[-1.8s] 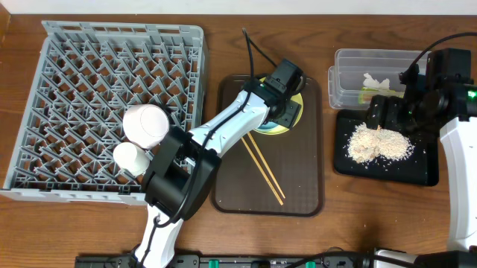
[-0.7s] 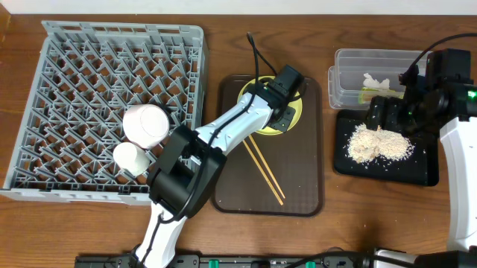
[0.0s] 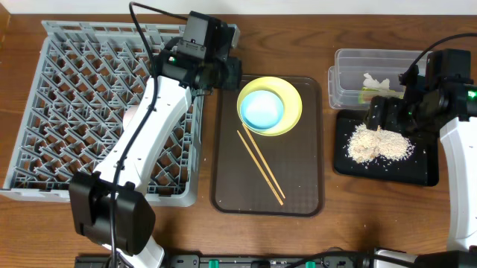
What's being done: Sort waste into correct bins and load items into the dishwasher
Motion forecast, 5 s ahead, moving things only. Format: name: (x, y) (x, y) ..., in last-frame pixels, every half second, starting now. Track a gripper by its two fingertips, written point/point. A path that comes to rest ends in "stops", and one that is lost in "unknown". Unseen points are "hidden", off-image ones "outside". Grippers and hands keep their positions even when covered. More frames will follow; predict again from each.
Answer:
light blue bowl: (262, 109) (262, 109) (262, 109) (256, 109) (244, 101) (209, 68) (177, 72) (166, 76) (158, 80) stops
robot's left gripper: (239, 73)/(240, 73) (279, 101)/(281, 102) (275, 115)/(286, 121) (271, 118)/(273, 119) (266, 119)/(267, 120) (229, 72)/(231, 72) (188, 61)/(189, 61) (174, 65)/(174, 64) (144, 73)/(145, 67) (119, 79)/(124, 64) (150, 113)/(178, 95)

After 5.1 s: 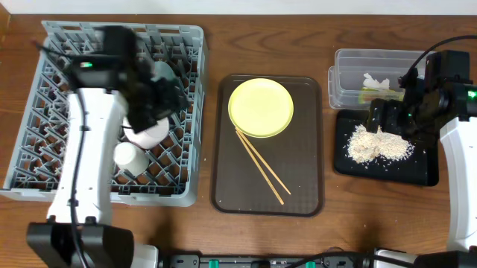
wooden chopstick: (260, 167) (260, 167) (260, 167) (260, 167) (259, 168) (255, 169) (251, 167) (246, 166) (225, 152) (190, 131) (183, 132)
robot's left gripper: (159, 123)/(190, 106) (192, 146)/(228, 135) (220, 153)/(253, 143) (233, 168)/(263, 159) (233, 174)/(262, 167) (231, 174)/(260, 167) (243, 171)/(250, 170) (247, 168)/(249, 168) (233, 142)/(235, 142) (181, 121)/(183, 121) (177, 120)/(190, 120)

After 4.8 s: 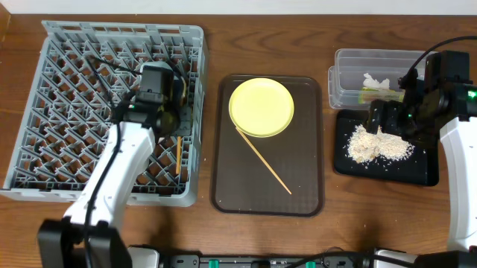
wooden chopstick: (181, 128) (187, 137) stops
wooden chopstick: (263, 160) (263, 160) (263, 160) (263, 160) (257, 167) (248, 169) (229, 159) (206, 146) (183, 134) stops
robot's left gripper: (180, 122)/(184, 122) (190, 123)/(208, 120) (236, 142)/(257, 137) (241, 155)/(260, 150) (241, 157)/(252, 154) (244, 157)/(246, 156) (228, 138)/(230, 138) (186, 111)/(188, 111) (182, 107)/(198, 109) (225, 86)/(247, 93) (267, 99)/(288, 108)

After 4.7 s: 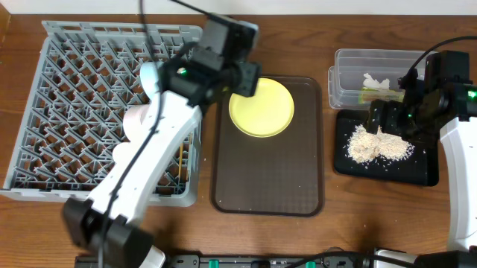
yellow plate: (261, 107) (261, 107) (261, 107) (259, 107) (252, 109) (241, 101) (221, 87) (202, 84) (193, 89) stops
robot's left gripper: (239, 67)/(263, 75) (276, 115)/(296, 126) (277, 127)/(290, 136) (277, 129)/(283, 133) (271, 133)/(272, 134) (272, 120)/(273, 121) (247, 92)/(248, 93) (226, 82)/(228, 82) (187, 73)/(199, 71) (154, 80)/(177, 73) (132, 124)/(166, 116)
robot's right gripper: (366, 124)/(405, 135) (366, 124)/(405, 135) (366, 124)/(405, 135) (366, 125)/(405, 136) (366, 126)/(405, 136) (366, 126)/(405, 136) (366, 126)/(405, 136) (366, 126)/(405, 136) (366, 126)/(405, 137) (363, 111)/(401, 121) (340, 100)/(380, 101)

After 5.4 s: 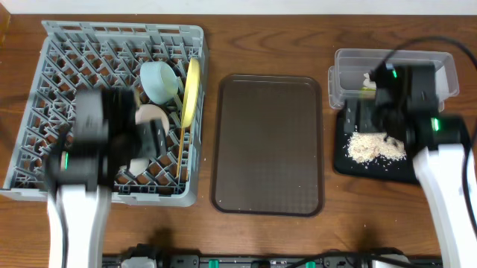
robot's left gripper: (128, 140)/(163, 135) (120, 169)/(162, 166) (120, 170)/(162, 167) (120, 171)/(163, 167) (120, 171)/(163, 168) (120, 171)/(163, 168) (120, 171)/(163, 168) (119, 172)/(162, 169) (120, 169)/(161, 165) (127, 151)/(165, 148) (130, 154)/(168, 152)
robot's right gripper: (346, 113)/(386, 113) (360, 155)/(405, 155) (359, 177)/(403, 177) (364, 152)/(411, 151) (355, 147)/(400, 144) (347, 154)/(387, 151) stops

